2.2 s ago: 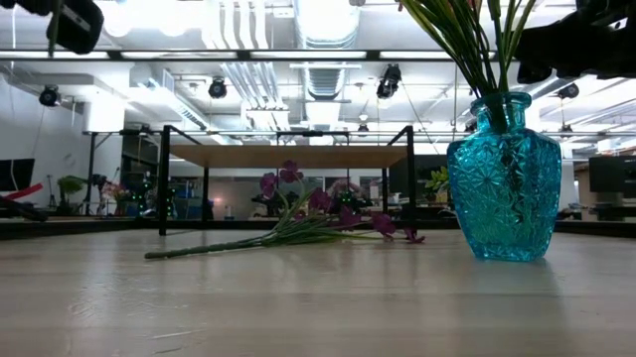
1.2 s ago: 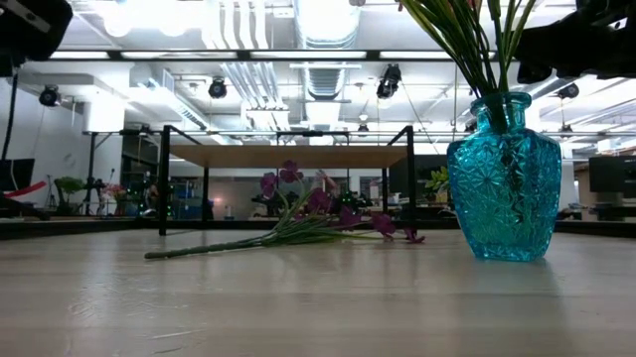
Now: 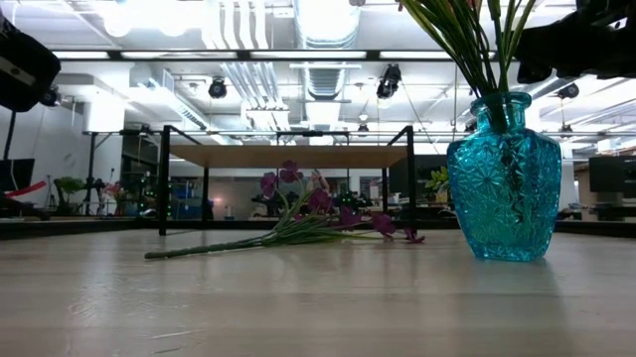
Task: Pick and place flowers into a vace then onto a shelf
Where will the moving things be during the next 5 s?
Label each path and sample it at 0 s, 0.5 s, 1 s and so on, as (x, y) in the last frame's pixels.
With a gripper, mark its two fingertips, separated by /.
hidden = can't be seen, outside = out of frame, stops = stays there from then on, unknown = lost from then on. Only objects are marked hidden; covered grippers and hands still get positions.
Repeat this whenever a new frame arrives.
robot's left gripper: outside outside outside outside outside outside outside outside (89, 41)/(89, 27) outside outside

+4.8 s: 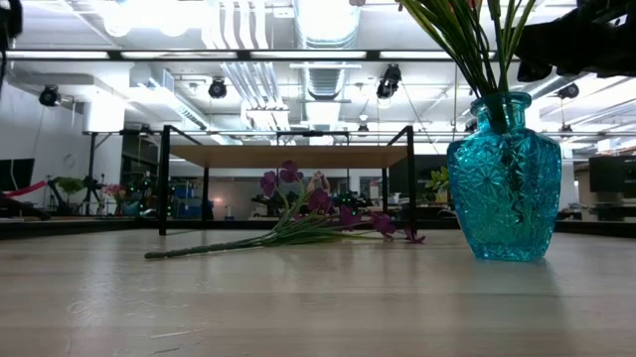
robot's left gripper: outside outside (297, 1)/outside (299, 61)/(306, 57) (285, 112)/(293, 109) (278, 156)/(289, 150) (270, 188)/(285, 182) (275, 194)/(291, 185) (268, 212)/(285, 203) (269, 239)/(286, 235) (271, 237)/(289, 233)

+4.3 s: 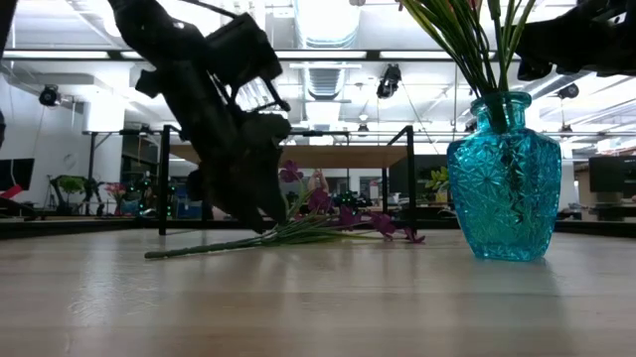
purple flower bunch: (303, 218) (303, 218) (303, 218) (303, 218) (300, 217) (298, 217) (297, 209) (296, 171) (267, 106) (201, 49) (141, 3)
robot's left gripper: (264, 223)/(281, 215) (276, 235)/(294, 230) (268, 239)/(285, 235) (265, 241)/(283, 237) (266, 241)/(278, 239) (262, 244)/(263, 244) (258, 235)/(258, 234) (264, 182)/(265, 182) (258, 104)/(258, 103) (242, 23)/(242, 22) outside

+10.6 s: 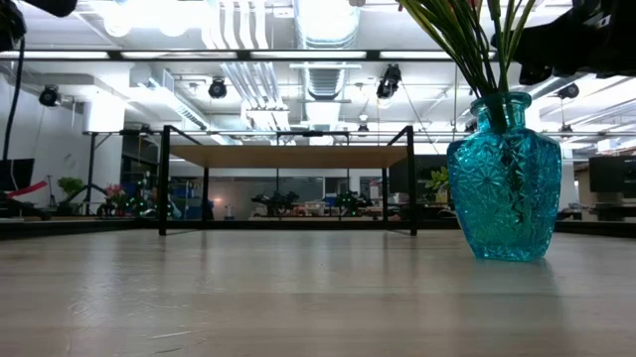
purple flower bunch: hidden hidden (12, 25) (75, 41) (107, 53) (117, 60) (119, 66) (115, 70) stops
blue flower bunch: hidden hidden (15, 42) (86, 62) (116, 71) stops
clear glass vase: hidden hidden (2, 167) (57, 169) (87, 170) stops
robot's left gripper: outside outside outside (104, 29)/(103, 29) (135, 48)/(132, 45) (146, 22)/outside outside outside outside outside outside

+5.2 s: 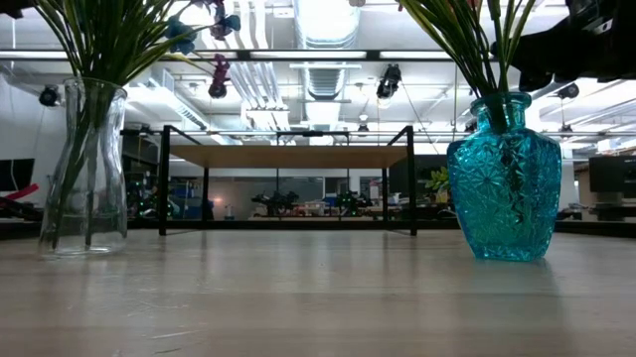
blue flower bunch: (113, 69) (113, 69) (113, 69) (118, 70) (126, 72) stops
clear glass vase: (88, 171) (88, 171) (88, 171) (93, 171) (103, 171) (108, 171) stops
robot's left gripper: outside (122, 34)/(101, 12) (73, 82)/(49, 59) (49, 128)/(16, 114) (66, 129)/(31, 113) (70, 133)/(31, 118) outside outside outside outside (27, 145)/outside

